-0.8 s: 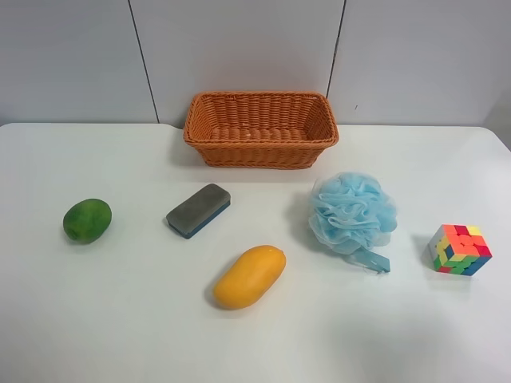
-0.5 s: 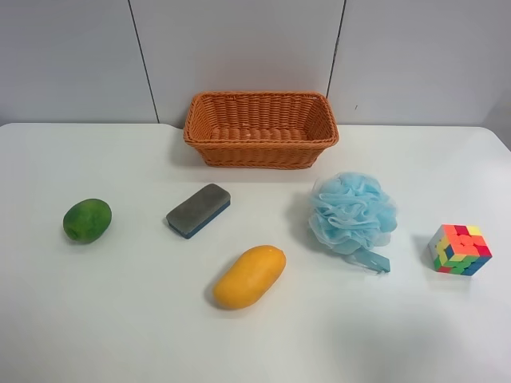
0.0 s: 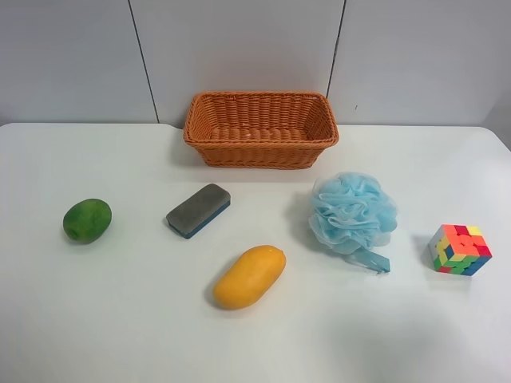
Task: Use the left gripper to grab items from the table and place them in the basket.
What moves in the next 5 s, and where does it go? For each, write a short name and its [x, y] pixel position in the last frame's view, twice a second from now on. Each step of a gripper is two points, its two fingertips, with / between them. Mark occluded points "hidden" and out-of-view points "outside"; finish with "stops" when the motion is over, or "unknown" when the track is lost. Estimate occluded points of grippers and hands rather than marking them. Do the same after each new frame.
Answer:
gray and blue eraser: [198, 211] [198, 211] [198, 211] [198, 211] [198, 211] [198, 211] [198, 211] [198, 210] [201, 178] [208, 130] [215, 82]
black robot gripper: outside outside outside [61, 164]/[124, 192] [122, 183]/[176, 208] [156, 199]/[205, 222] [162, 210]/[209, 233] [169, 217]/[203, 234] [176, 188]/[205, 201] [181, 141]/[213, 153] [186, 94]/[222, 105]

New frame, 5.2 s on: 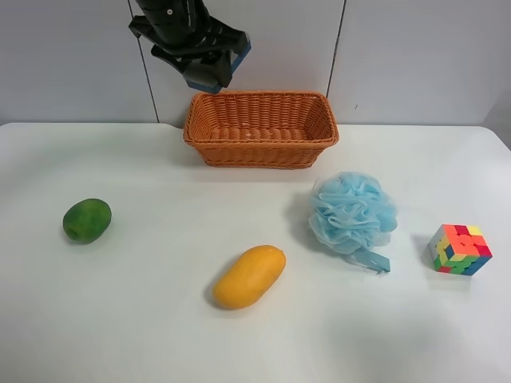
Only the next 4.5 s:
gray and blue eraser: [217, 63] [243, 94] [256, 126] [259, 134] stops
black robot gripper: [188, 75]/[225, 86] [220, 107]/[250, 116] [221, 113]/[265, 126] [199, 86]/[253, 102] [137, 58]/[201, 81] outside outside outside outside outside

